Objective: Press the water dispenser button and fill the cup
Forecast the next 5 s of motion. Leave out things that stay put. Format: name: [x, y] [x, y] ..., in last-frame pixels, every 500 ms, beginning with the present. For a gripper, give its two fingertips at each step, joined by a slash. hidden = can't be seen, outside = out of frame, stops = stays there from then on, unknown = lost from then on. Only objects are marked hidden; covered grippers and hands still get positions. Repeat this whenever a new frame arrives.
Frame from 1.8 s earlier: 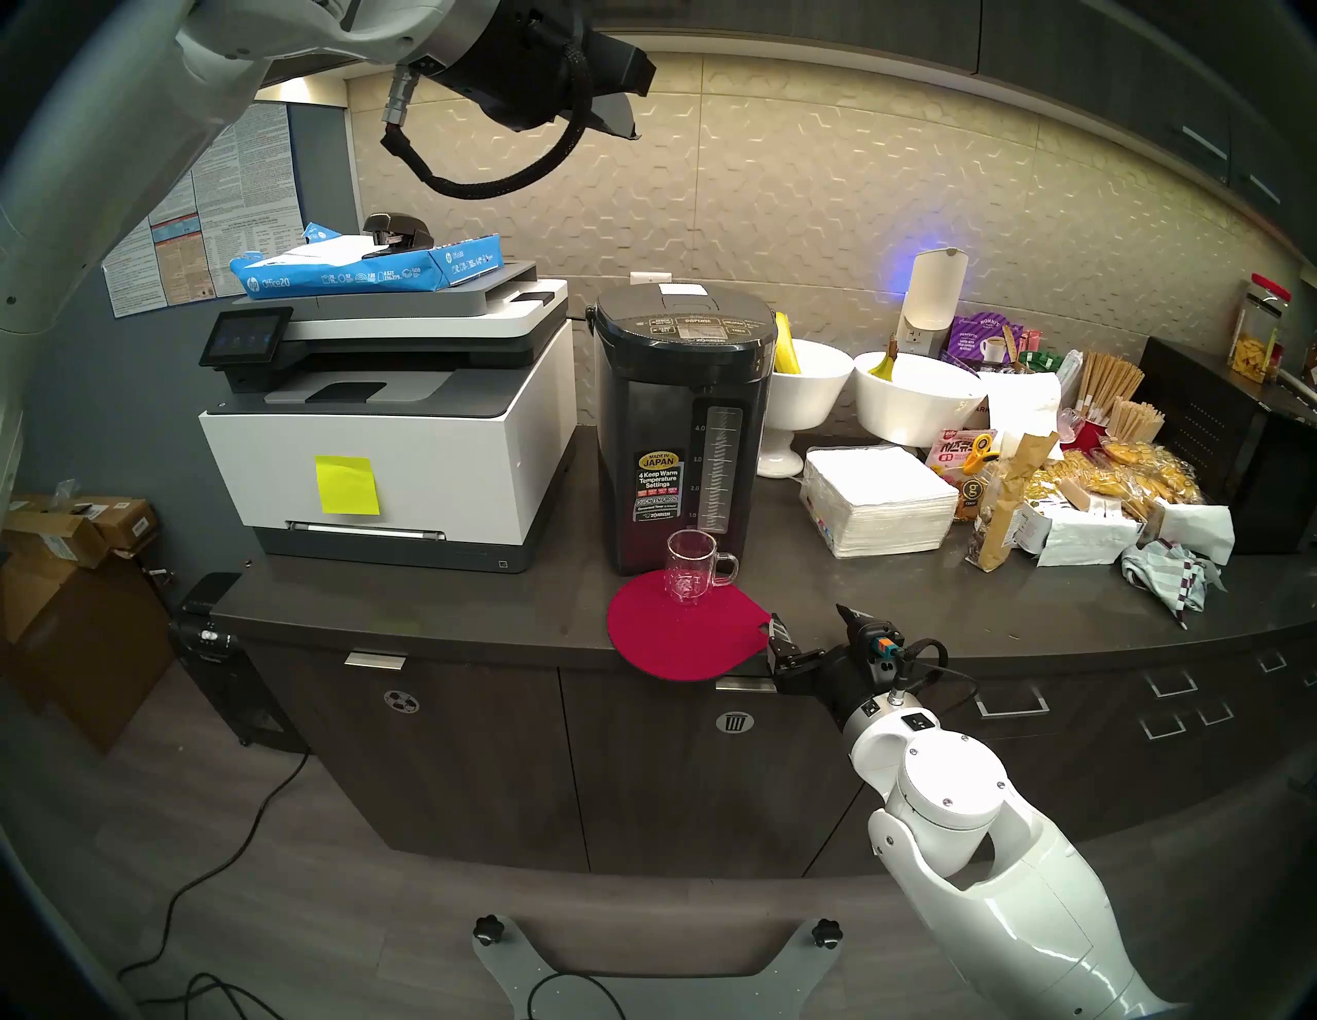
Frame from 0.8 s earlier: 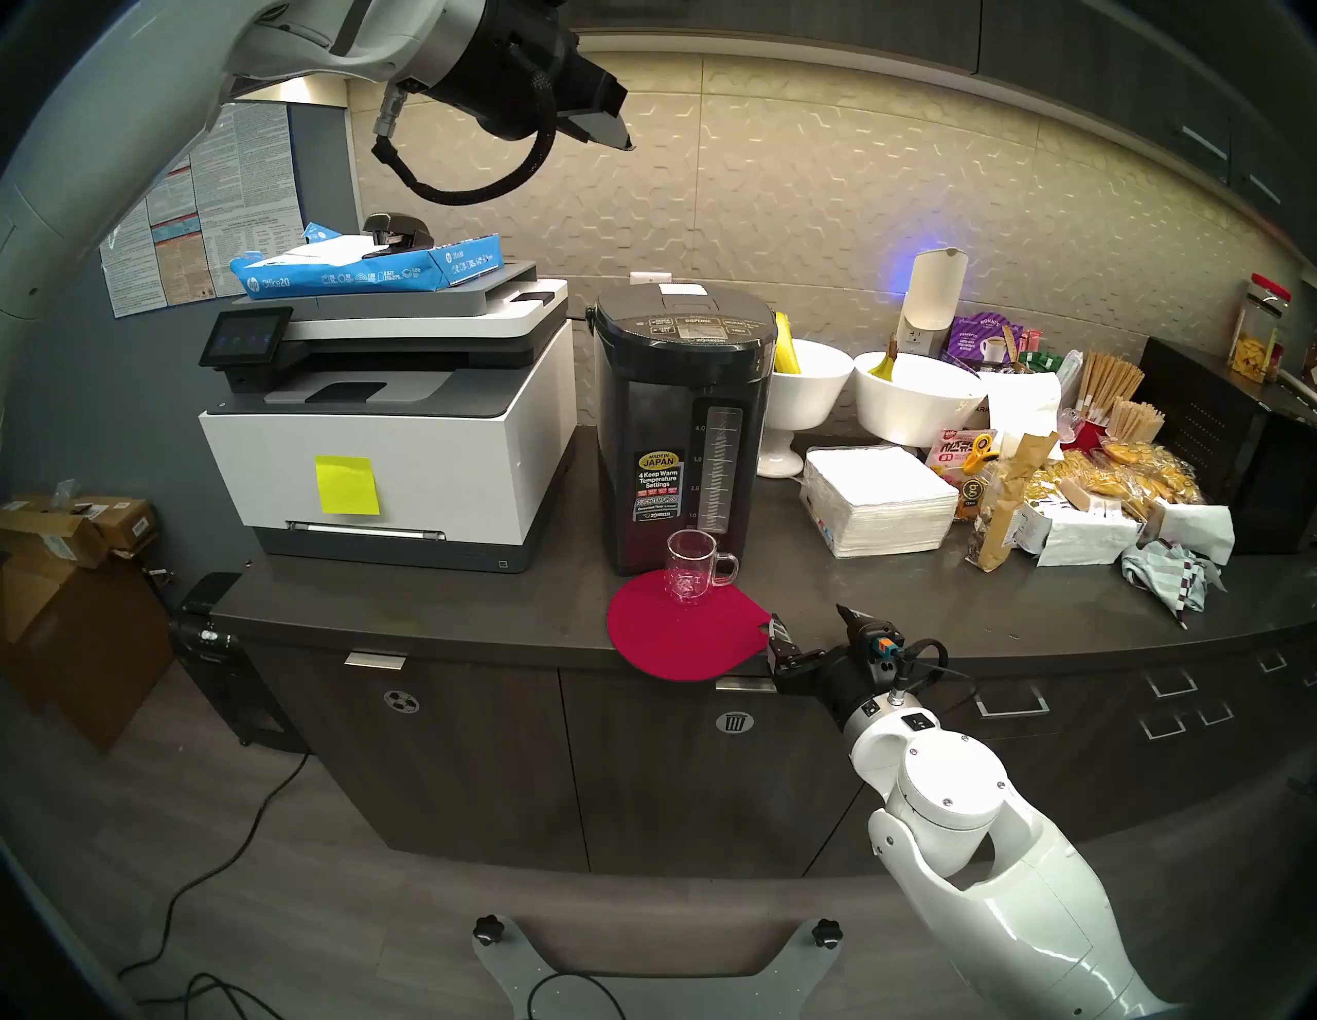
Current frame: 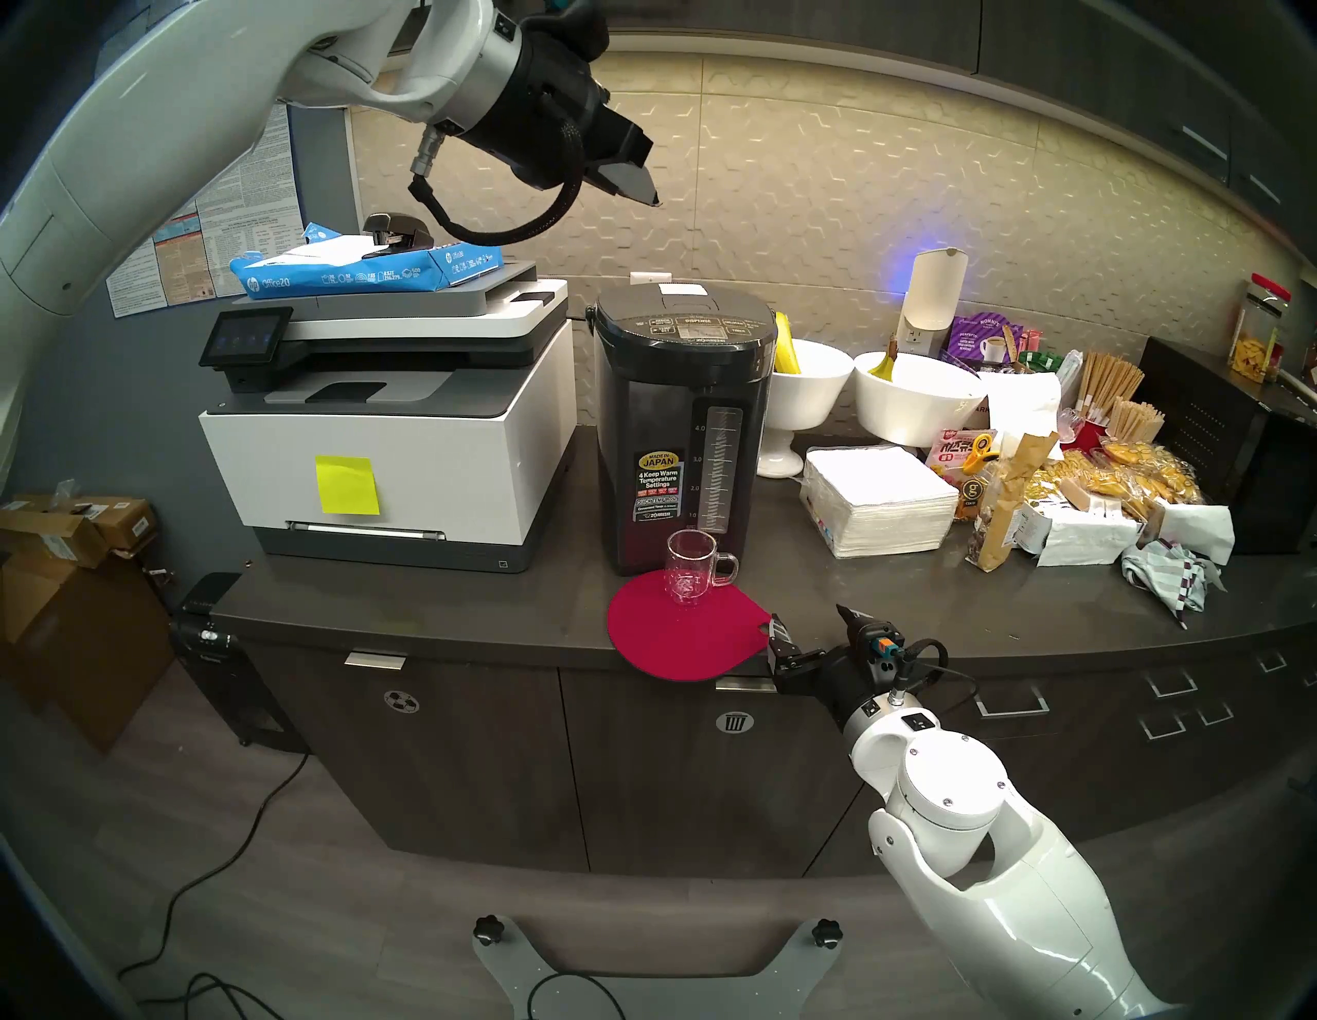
robot's left gripper: [654, 189]/[656, 190] [661, 186]/[664, 187] [675, 219]/[678, 220] [684, 248]/[686, 249] [695, 263]/[697, 263] [711, 276]/[713, 277] [714, 287]/[716, 288] [723, 304]/[725, 305] [731, 305]/[733, 307] stops

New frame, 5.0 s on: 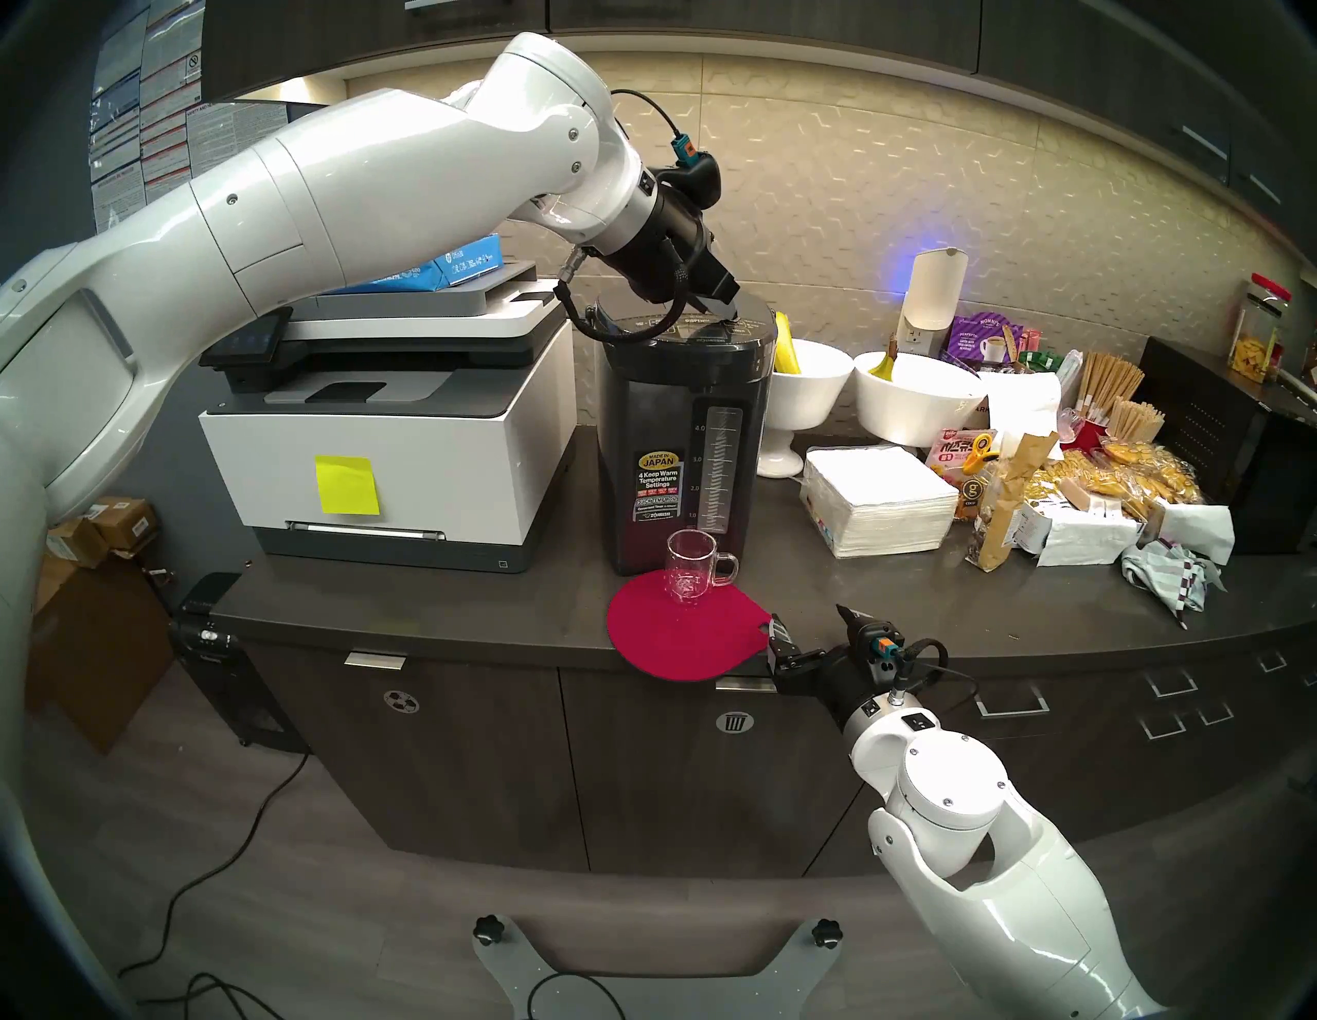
robot's left gripper: [735, 311]/[736, 312] [733, 313]/[734, 314] [737, 317]/[739, 318] [735, 309]/[736, 310] [716, 303]/[718, 304] [708, 311]/[709, 312] [706, 316]/[708, 317] stops

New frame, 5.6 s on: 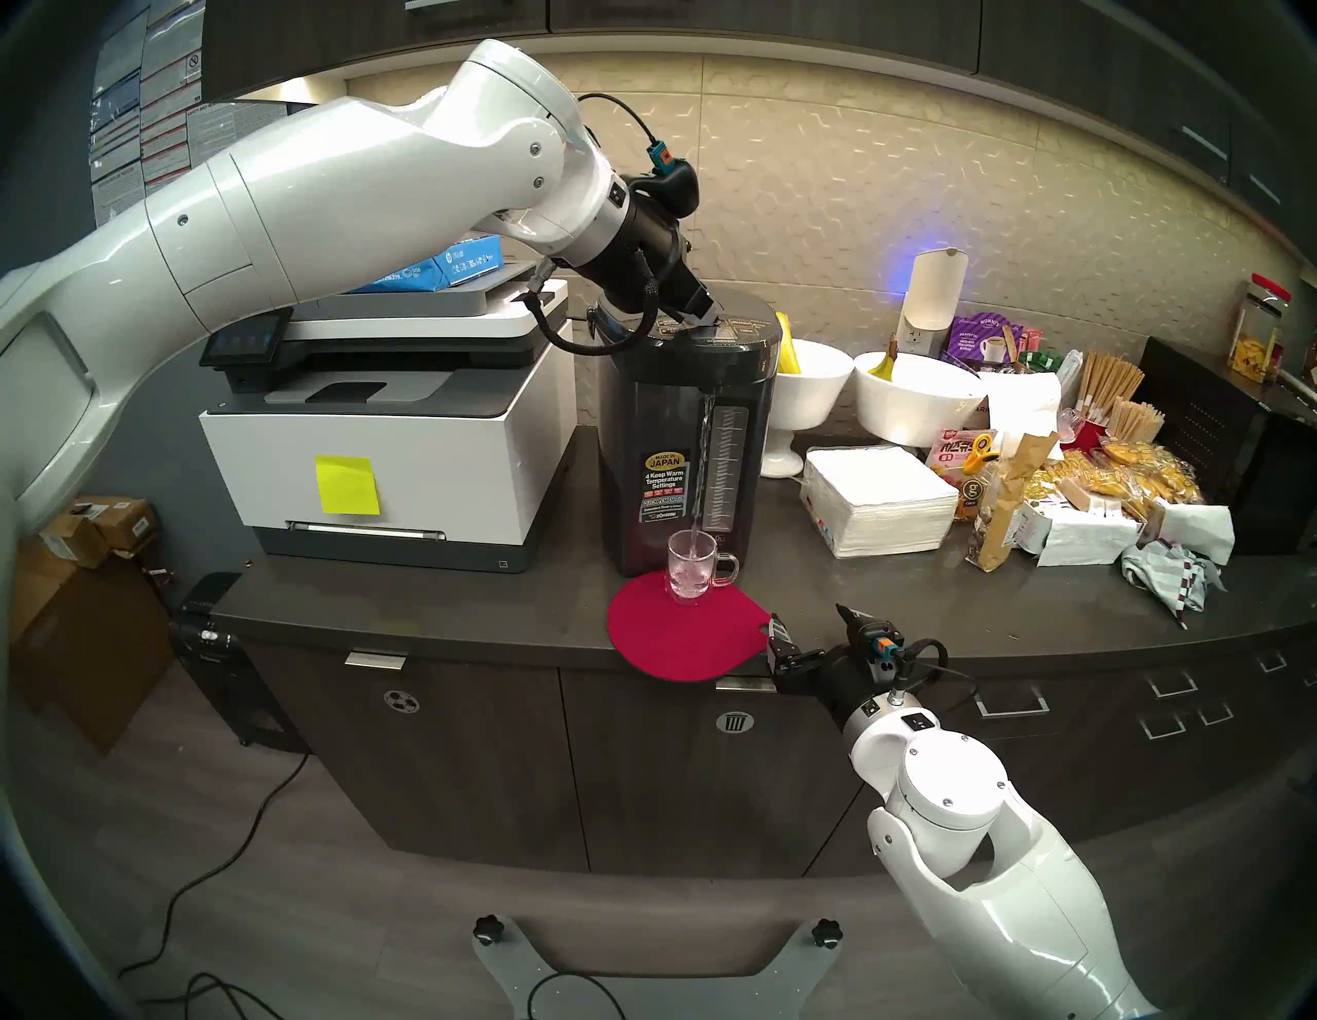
robot's left gripper: [713, 322]/[715, 323] [715, 322]/[717, 323] [718, 322]/[719, 323] [719, 322]/[720, 323] [719, 322]/[721, 323] [692, 279]/[694, 280] [689, 64]/[691, 65] [669, 44]/[672, 45] [628, 83]/[631, 84] [554, 100]/[557, 100] [421, 139]/[523, 133]

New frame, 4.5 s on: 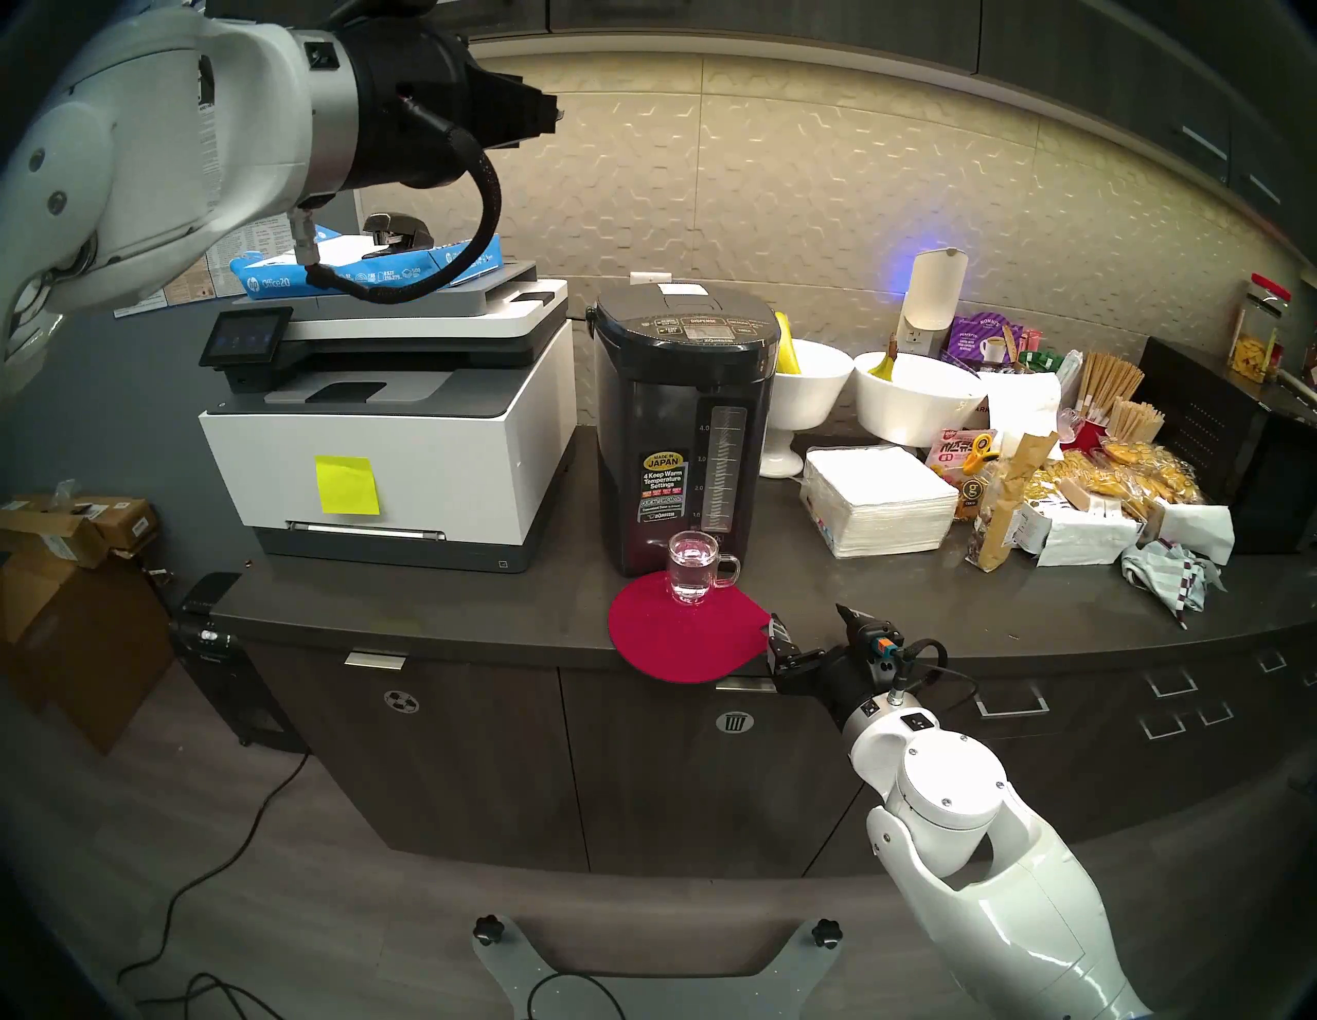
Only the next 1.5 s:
robot's left gripper: [554, 100]/[557, 100] [421, 139]/[523, 133] [378, 147]/[478, 132] [373, 145]/[473, 129]

